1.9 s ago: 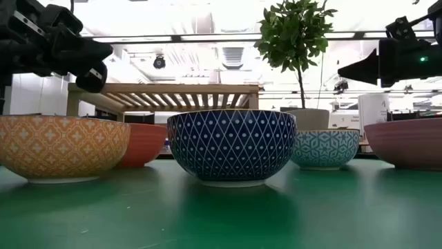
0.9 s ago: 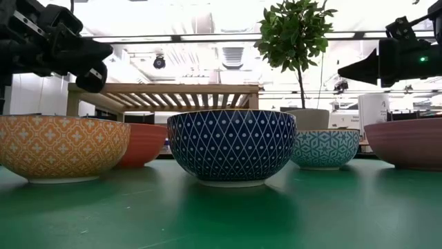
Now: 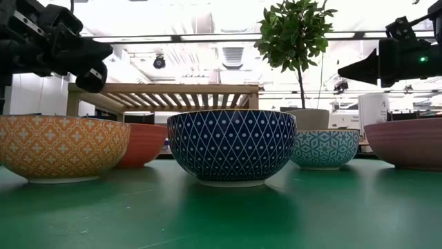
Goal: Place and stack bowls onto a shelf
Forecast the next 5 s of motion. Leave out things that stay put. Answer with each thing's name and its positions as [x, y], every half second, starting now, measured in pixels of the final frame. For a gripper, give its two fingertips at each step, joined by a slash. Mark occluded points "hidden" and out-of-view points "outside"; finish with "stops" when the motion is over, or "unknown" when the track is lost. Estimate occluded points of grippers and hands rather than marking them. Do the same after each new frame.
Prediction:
robot's left gripper: [110, 51]/[110, 51] [110, 51]/[110, 51] [110, 51]/[110, 51] outside [148, 7]/[148, 7] [128, 62]/[128, 62] [132, 87]/[132, 87] [113, 102]/[113, 102] [114, 108]/[113, 109] [126, 109]/[119, 113] [126, 124]/[120, 129]
robot's right gripper: [334, 80]/[336, 81] [334, 80]/[336, 81] [334, 79]/[336, 80] [333, 54]/[334, 60] [335, 39]/[336, 45] [343, 10]/[345, 15] outside/[349, 4] stops

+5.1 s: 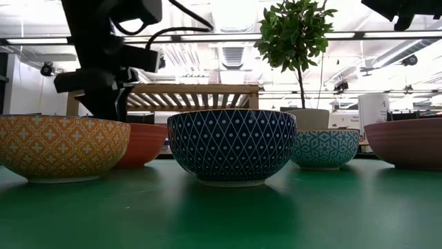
red ribbed bowl: [125, 145] [124, 145] [141, 82] [159, 27] [153, 37] [144, 66] [140, 70] stops
robot's left gripper: [123, 128]/[118, 133] [120, 132]/[120, 132] [114, 85]/[114, 85] outside [150, 27]/[150, 27] [146, 59]/[146, 59] [145, 61]/[145, 61] [145, 62]/[145, 62] [141, 56]/[142, 54] [156, 10]/[157, 3] [141, 29]/[139, 24]
robot's right gripper: [347, 2]/[348, 7] [347, 2]/[348, 7] [347, 2]/[348, 7] [346, 2]/[348, 7] [346, 2]/[348, 7] [346, 3]/[348, 8] [346, 4]/[347, 9] [346, 4]/[347, 9] [344, 12]/[345, 17] [331, 25]/[331, 33] [300, 21]/[301, 29]

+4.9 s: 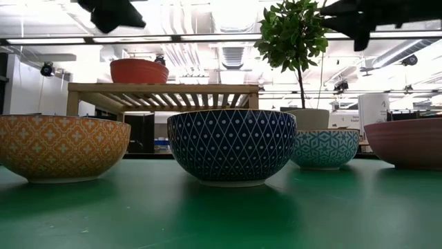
robot's left gripper: [143, 25]/[141, 19] [136, 9]/[134, 3] outside outside outside outside outside stops
robot's right gripper: [306, 25]/[307, 32] [267, 13]/[269, 21] [231, 13]/[233, 20] [245, 70]/[248, 71] [237, 104]/[238, 103] [196, 84]/[200, 85] [190, 78]/[193, 78] [191, 125]/[196, 120] [196, 147]/[199, 143] [197, 117]/[197, 117] [169, 9]/[169, 9]

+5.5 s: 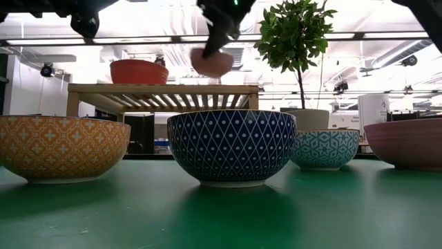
small red and white patterned bowl: [212, 63] [213, 75] [211, 79] [208, 80] stops
robot's left gripper: outside outside outside outside outside outside [138, 9]/outside [95, 25]/[94, 13] outside outside outside
robot's right gripper: [202, 55]/[202, 55] [206, 69]/[206, 69] [201, 71]/[201, 71] [199, 78]/[201, 78] [207, 59]/[211, 62] [228, 29]/[229, 36] [262, 20]/[256, 26] [275, 13]/[268, 17] [285, 21]/[279, 23] [289, 28]/[283, 31] [288, 29]/[283, 32]

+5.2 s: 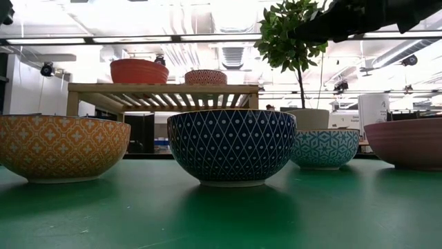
blue-gray bowl: hidden [22, 63] [84, 21] [143, 20] [129, 47] [135, 54] [137, 57] stops
robot's left gripper: outside outside outside [141, 7]/[141, 7] [136, 37]/[136, 37] [142, 45]/[142, 45] [142, 43]/[144, 42] [153, 28]/[154, 26] [155, 44]/[155, 44] [154, 48]/[154, 48] [159, 40]/[159, 40]

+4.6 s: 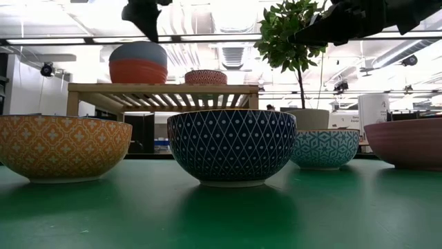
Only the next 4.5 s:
teal and white patterned bowl: [323, 149] [323, 149] [323, 149] [323, 149] [323, 149] [323, 149] [323, 149] [323, 149] [323, 149] [313, 139]
robot's left gripper: [156, 43]/[156, 43] [159, 40]/[159, 40] [155, 51]/[155, 51] [155, 54]/[155, 54] outside outside outside outside stops
robot's right gripper: [289, 34]/[283, 36] [288, 34]/[283, 37] [288, 35]/[283, 37] [289, 35]/[283, 37] [291, 29]/[285, 35] [288, 11]/[284, 19] [271, 31]/[269, 39] [300, 84]/[296, 91] [311, 129]/[307, 132] [308, 146]/[307, 146]

